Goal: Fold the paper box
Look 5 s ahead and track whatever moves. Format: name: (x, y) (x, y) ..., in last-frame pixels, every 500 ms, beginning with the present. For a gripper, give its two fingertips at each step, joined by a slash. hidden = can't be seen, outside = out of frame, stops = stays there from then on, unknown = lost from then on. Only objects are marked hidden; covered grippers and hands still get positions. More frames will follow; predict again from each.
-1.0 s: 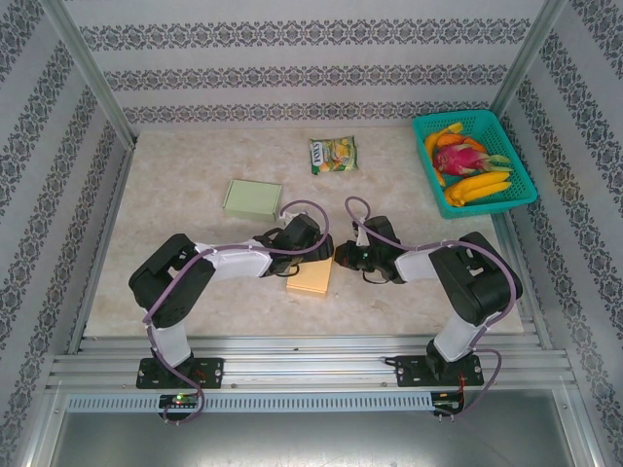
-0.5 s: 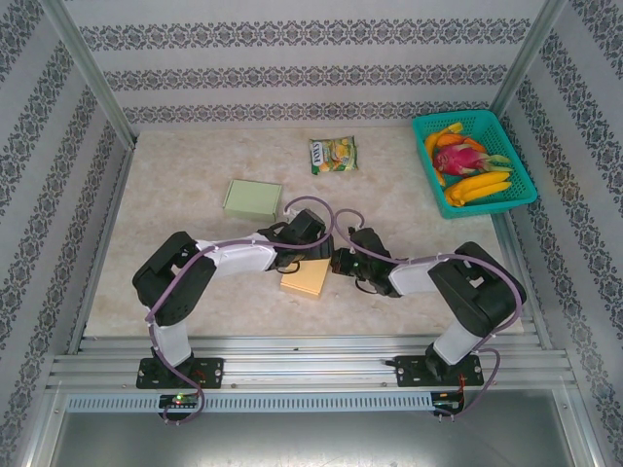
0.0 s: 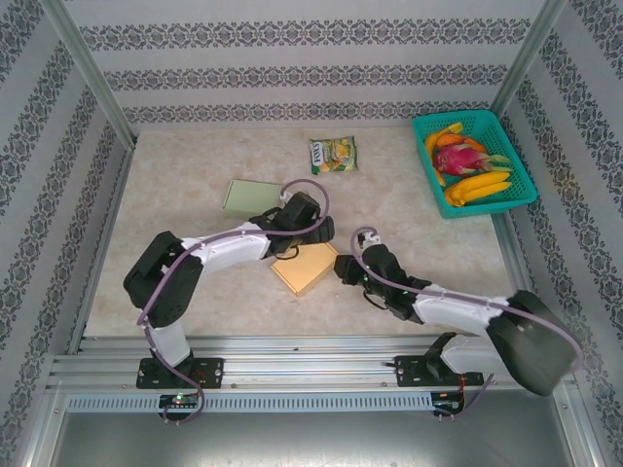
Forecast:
orange paper box: (306, 264) (306, 264) (313, 250) (320, 236) (327, 220) (330, 197) (326, 202) stops
robot's left gripper: (295, 231)/(326, 228) (258, 257)/(289, 247) (268, 284)/(294, 272) (283, 266)/(300, 259) (301, 213)/(318, 208) (301, 195)/(318, 189) (294, 202)/(320, 194) (269, 206)/(298, 196) (212, 222)/(247, 211) (177, 232)/(215, 222) (170, 230)/(209, 220)
robot's right gripper: (337, 260)/(342, 261) (338, 248)/(358, 246) (322, 248)/(339, 243) (324, 247)/(336, 244) (342, 227)/(356, 227) (342, 202)/(355, 204) (340, 205)/(355, 207) (366, 207)/(383, 210) (414, 221)/(450, 228) (412, 223)/(447, 227) (404, 212)/(438, 213)

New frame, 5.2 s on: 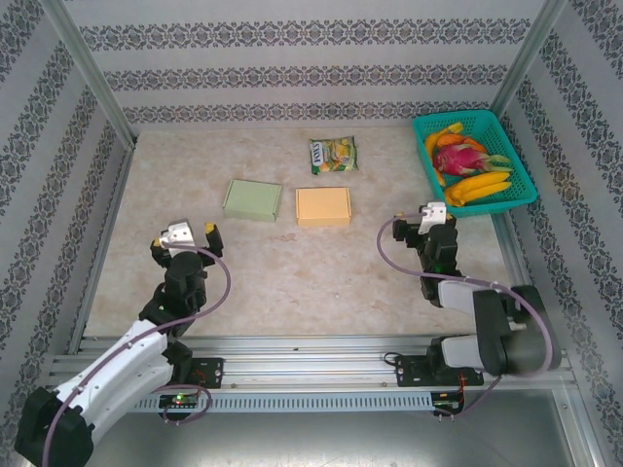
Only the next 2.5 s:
robot's left gripper: (168, 234)/(206, 225) (159, 244)/(195, 236) (181, 229)/(214, 227) (186, 216)/(219, 216) stops

